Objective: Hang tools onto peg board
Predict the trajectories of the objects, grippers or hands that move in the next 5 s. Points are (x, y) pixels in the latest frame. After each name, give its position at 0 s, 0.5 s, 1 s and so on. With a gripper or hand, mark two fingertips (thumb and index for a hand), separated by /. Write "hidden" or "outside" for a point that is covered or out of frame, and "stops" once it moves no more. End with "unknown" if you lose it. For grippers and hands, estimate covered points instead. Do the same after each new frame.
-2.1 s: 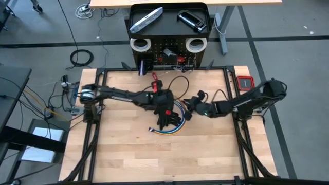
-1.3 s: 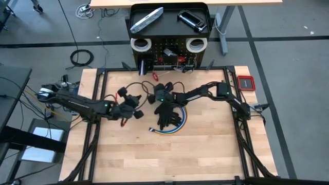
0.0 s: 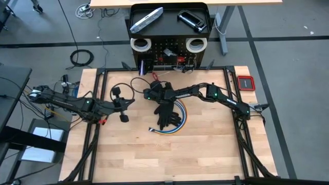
hand on the left: outside outside outside outside outside outside outside outside (169, 179)/(162, 174) (175, 178)/(173, 173) (178, 177)/(179, 172)
robot's left gripper: (135, 100)/(135, 100) (135, 100)/(135, 100) (141, 102)/(141, 102) (153, 96)/(153, 97) (148, 87)/(148, 88) (150, 89)/(150, 90) (158, 83)/(158, 83) (160, 81)/(160, 81) (156, 80)/(155, 80) (156, 77)/(155, 77) (157, 76)/(157, 75)
robot's right gripper: (156, 83)/(156, 83) (155, 83)/(155, 83) (160, 93)/(160, 93) (183, 97)/(183, 96) (189, 99)/(189, 99) (184, 94)/(184, 94) (184, 95)/(184, 94) (187, 95)/(187, 95) (184, 94)/(184, 94) (182, 95)/(183, 95) (181, 96)/(181, 96)

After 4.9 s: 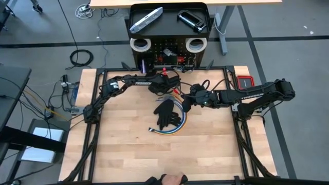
red T-handle hex key: (161, 72) (162, 70) (162, 67) (161, 63) hidden (153, 85) stops
hand on the left: (180, 178)/(181, 173) (172, 174)/(168, 168) (164, 170)/(155, 164) (161, 167)/(152, 161) (163, 176)/(153, 171) outside outside outside outside outside outside
robot's left gripper: (157, 75)/(157, 75) (156, 77)/(156, 77) (156, 78)/(156, 78) (156, 79)/(156, 79) (153, 83)/(153, 83) (152, 89)/(152, 89) (143, 101)/(142, 101) (140, 104)/(140, 104) (145, 93)/(146, 93) (149, 97)/(149, 97) (138, 85)/(138, 85)
robot's right gripper: (181, 96)/(182, 96) (181, 96)/(181, 96) (181, 96)/(181, 96) (180, 99)/(180, 98) (180, 100)/(180, 100) (180, 101)/(180, 101) (181, 102)/(181, 102) (189, 102)/(189, 102) (193, 104)/(193, 104) (193, 104)/(193, 104) (193, 100)/(193, 100)

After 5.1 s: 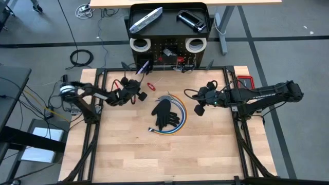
robot's left gripper: (140, 83)/(140, 83) (152, 85)/(152, 85) (157, 94)/(157, 94) (157, 89)/(157, 89) (158, 84)/(158, 84) (156, 86)/(156, 86) (155, 83)/(155, 83) (148, 90)/(148, 90) (155, 92)/(155, 92) (156, 88)/(156, 88) (153, 99)/(153, 99)
robot's right gripper: (193, 98)/(193, 97) (191, 96)/(191, 96) (178, 94)/(179, 92) (175, 94)/(176, 91) (174, 99)/(175, 95) (176, 102)/(177, 98) (176, 102)/(177, 98) (175, 101)/(176, 97) (173, 100)/(175, 96) (174, 102)/(175, 98) (174, 104)/(175, 100)

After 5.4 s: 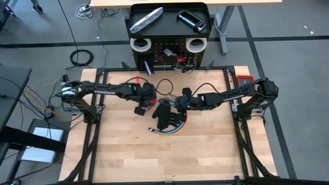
robot's left gripper: (150, 101)/(150, 101) (151, 111)/(150, 112) (152, 109)/(151, 112) (149, 112)/(149, 112) (143, 106)/(143, 106) (142, 104)/(142, 104) stops
robot's right gripper: (174, 107)/(174, 103) (173, 108)/(174, 104) (171, 108)/(172, 104) (170, 108)/(170, 104) (161, 106)/(162, 102) (151, 107)/(152, 103) (154, 108)/(155, 105) (154, 106)/(154, 105) (153, 107)/(154, 106) (153, 107)/(153, 106) (158, 109)/(158, 109)

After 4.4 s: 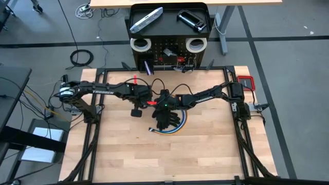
red T-handle hex key: hidden hidden (161, 78) (162, 67) (162, 62) stops
robot's left gripper: (143, 104)/(143, 104) (144, 104)/(143, 105) (143, 100)/(143, 101) (144, 90)/(144, 90) (144, 88)/(144, 88) stops
robot's right gripper: (153, 107)/(153, 106) (156, 109)/(156, 108) (169, 97)/(169, 97) (169, 79)/(169, 79) (168, 74)/(168, 73) (169, 75)/(169, 75) (170, 73)/(170, 73) (170, 72)/(170, 72) (170, 72)/(170, 72) (169, 73)/(169, 73) (168, 76)/(172, 73)

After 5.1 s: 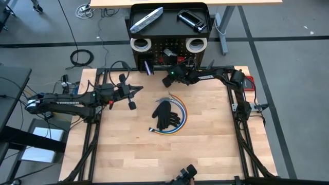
robot's left gripper: (143, 87)/(143, 87) (142, 89)/(142, 89) (140, 87)/(140, 87) (140, 89)/(140, 89) (134, 98)/(134, 98) (131, 101)/(131, 102) (129, 100)/(129, 100) (130, 107)/(130, 107) (130, 111)/(130, 112) stops
robot's right gripper: (168, 76)/(172, 73) (171, 81)/(175, 77) (183, 91)/(184, 88) (199, 95)/(199, 94) (203, 111)/(203, 110) (209, 118)/(208, 118) (208, 119)/(208, 117) (209, 114)/(209, 113) (205, 105)/(205, 104) (205, 94)/(206, 94) (205, 94)/(206, 94)

